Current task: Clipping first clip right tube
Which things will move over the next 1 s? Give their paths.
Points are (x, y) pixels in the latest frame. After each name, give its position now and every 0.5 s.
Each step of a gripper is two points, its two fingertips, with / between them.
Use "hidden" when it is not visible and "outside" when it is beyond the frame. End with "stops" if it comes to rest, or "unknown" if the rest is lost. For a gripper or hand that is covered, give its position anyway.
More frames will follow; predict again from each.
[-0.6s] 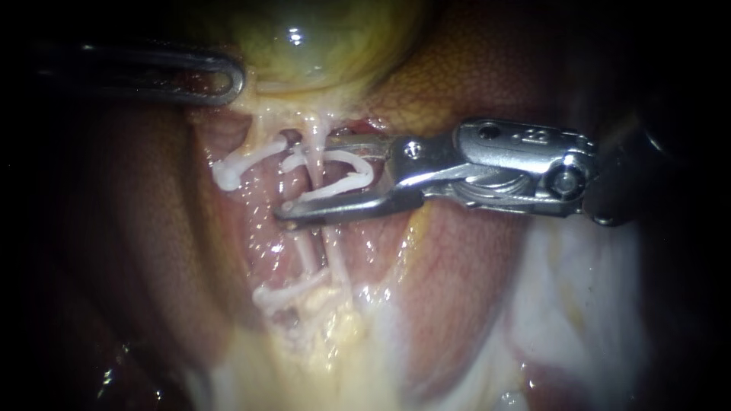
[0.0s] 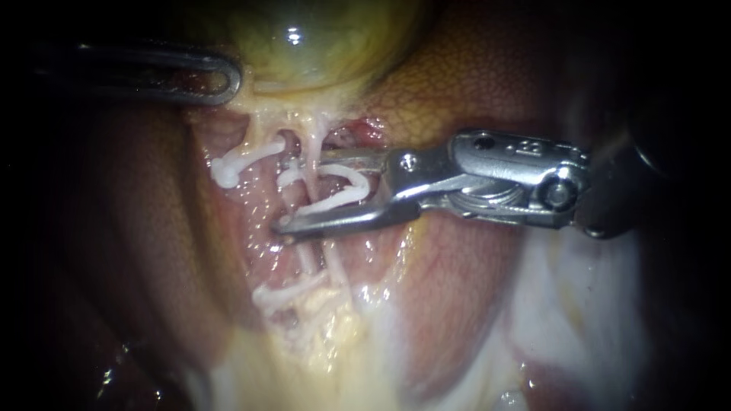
white plastic surgical clip: (326, 188) (323, 249) (331, 290)
right gripper: (284, 162)/(273, 229) (281, 227)/(281, 295) (288, 269)/(291, 335)

